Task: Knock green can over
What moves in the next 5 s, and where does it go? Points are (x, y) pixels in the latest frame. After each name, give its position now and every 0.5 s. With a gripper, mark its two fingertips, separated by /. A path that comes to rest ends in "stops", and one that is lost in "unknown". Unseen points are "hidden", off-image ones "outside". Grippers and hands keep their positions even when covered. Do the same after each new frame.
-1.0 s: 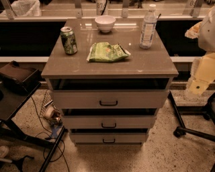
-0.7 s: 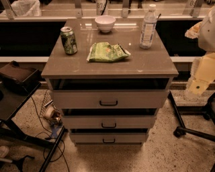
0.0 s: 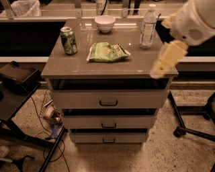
green can: (69, 41) (69, 41) (69, 41) (69, 41) (69, 41) (69, 41) (69, 41) (68, 41) (67, 41) (52, 35) (45, 35)
robot gripper: (155, 77)/(153, 72) (125, 57)/(123, 52) (95, 37)/(93, 33) (91, 38)/(90, 34) (75, 41)/(75, 37) (69, 42)/(72, 36) (63, 42)/(69, 35) (59, 43)/(66, 35) (59, 43)/(64, 36) (44, 39)/(48, 32) (38, 40)/(42, 33)

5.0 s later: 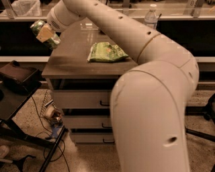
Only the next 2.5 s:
green can: (45, 35) (61, 36) (74, 36) (77, 45) stops
robot gripper: (38, 40)/(42, 33) (55, 42)/(58, 35) (70, 42)/(72, 35) (73, 53)/(75, 45) (74, 54)/(76, 47) (74, 54)/(76, 47)

